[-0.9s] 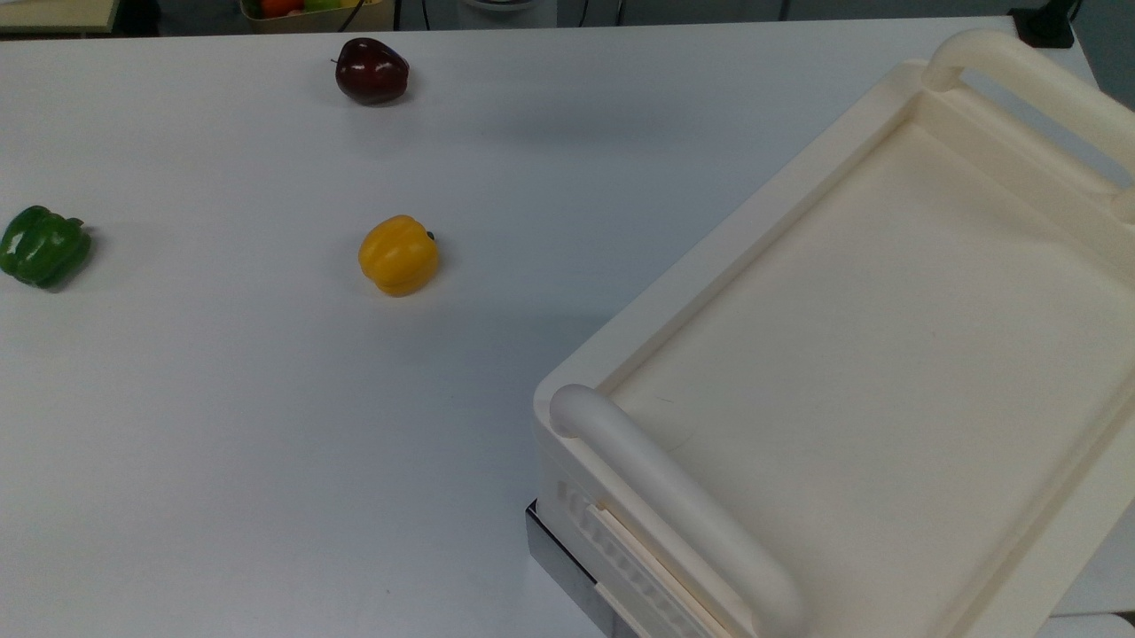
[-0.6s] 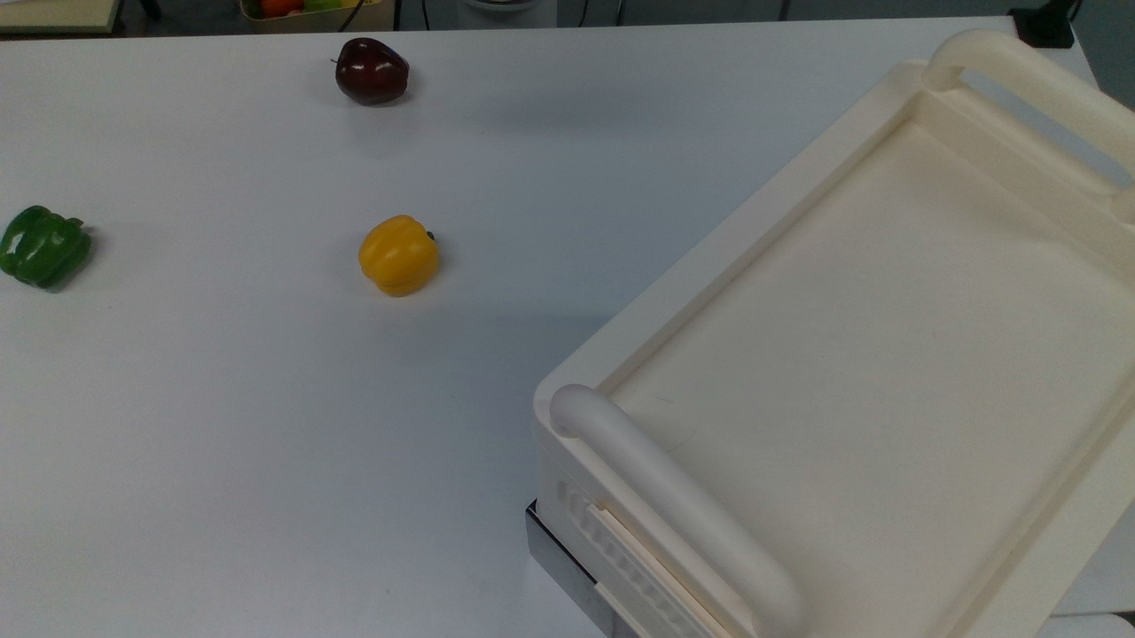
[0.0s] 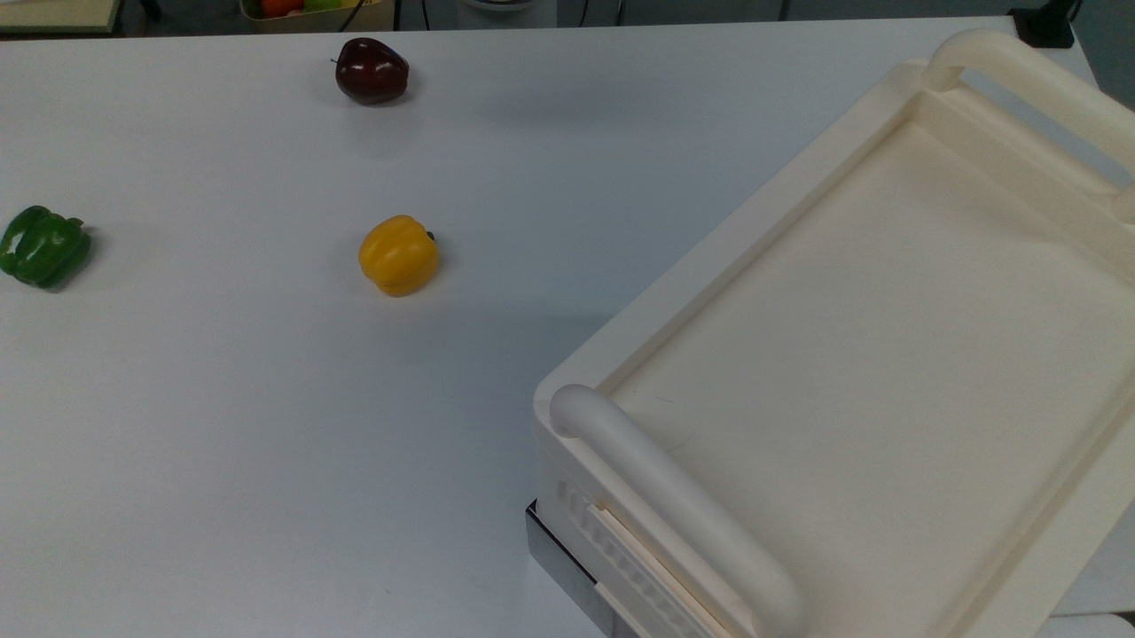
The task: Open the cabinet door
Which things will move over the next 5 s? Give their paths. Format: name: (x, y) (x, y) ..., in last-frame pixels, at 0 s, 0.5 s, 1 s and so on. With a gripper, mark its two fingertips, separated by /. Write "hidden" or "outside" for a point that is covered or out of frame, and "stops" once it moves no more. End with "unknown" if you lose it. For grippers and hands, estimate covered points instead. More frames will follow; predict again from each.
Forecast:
gripper: outside outside outside outside outside (284, 4)/outside (304, 59)/(401, 45) (399, 104)/(511, 72) (548, 129)/(652, 86) (695, 157)/(780, 105) (767, 192)/(809, 164)

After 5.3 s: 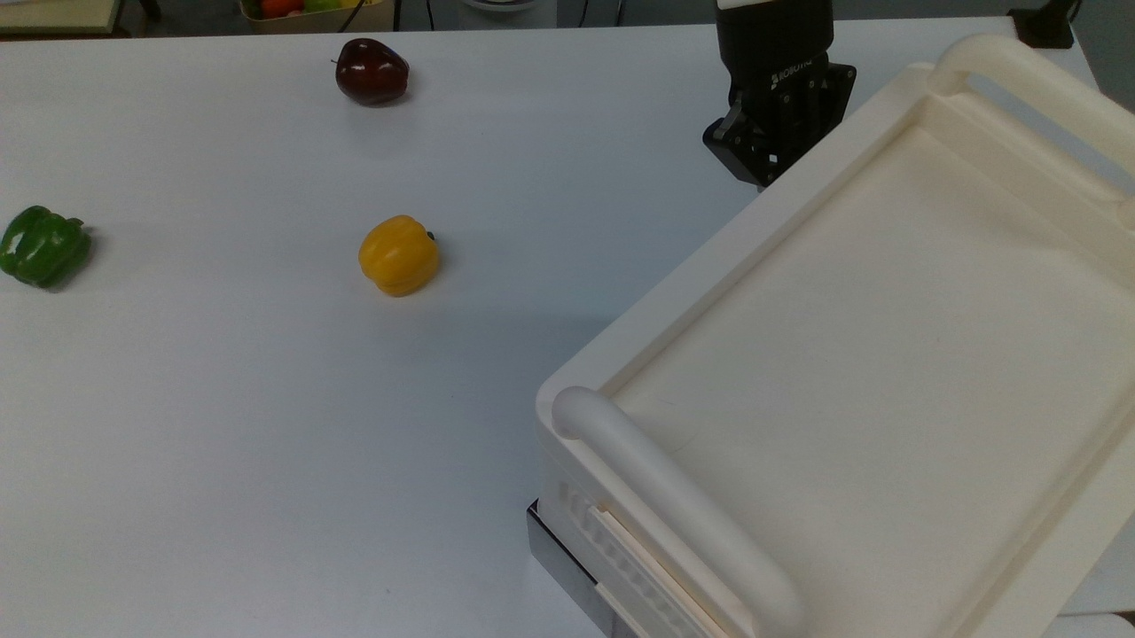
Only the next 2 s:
cream cabinet door with copper handle: hidden hidden hidden (623, 220) (560, 216)
gripper: (784, 217)/(803, 204) (793, 219)/(805, 211) (764, 200)/(777, 191) (564, 131)/(610, 111) (348, 52)/(452, 31)

